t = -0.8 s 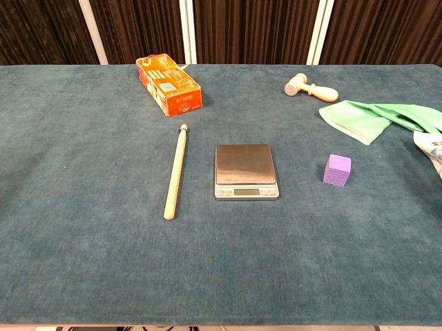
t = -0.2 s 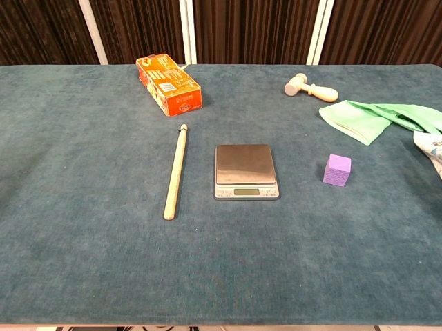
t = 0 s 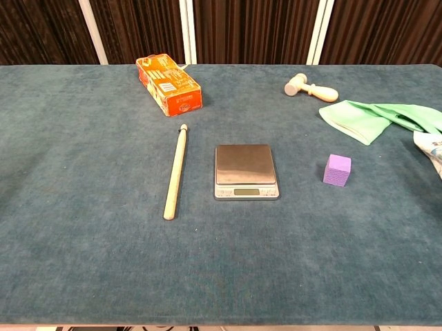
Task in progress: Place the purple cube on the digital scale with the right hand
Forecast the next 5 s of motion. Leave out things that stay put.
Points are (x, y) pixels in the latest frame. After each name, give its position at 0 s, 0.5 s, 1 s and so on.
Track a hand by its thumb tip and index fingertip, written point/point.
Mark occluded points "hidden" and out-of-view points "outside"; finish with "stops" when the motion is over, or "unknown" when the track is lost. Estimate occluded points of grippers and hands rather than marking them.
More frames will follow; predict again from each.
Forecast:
purple cube: (337, 170) (337, 170) (337, 170) (337, 170) (337, 170) (337, 170) (340, 169) (318, 156) (287, 152) (257, 155) (246, 156)
robot hand: outside (441, 159)/(423, 99) (348, 174)/(327, 123) (323, 174)/(312, 139) (328, 172)/(323, 146) (332, 176)/(328, 152) (338, 175)/(337, 156) (316, 163)/(315, 143) (284, 158)/(283, 138) (254, 162)/(254, 142) (245, 164)/(241, 131)

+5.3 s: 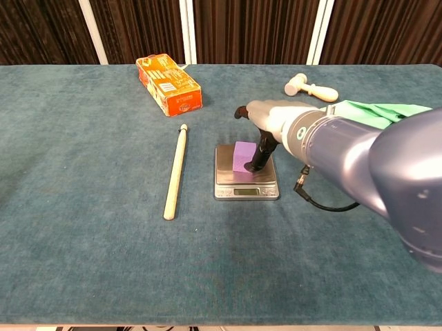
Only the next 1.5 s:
robot hand: (244, 166)/(236, 117) (311, 141)/(295, 82) (389, 119)/(369, 49) outside

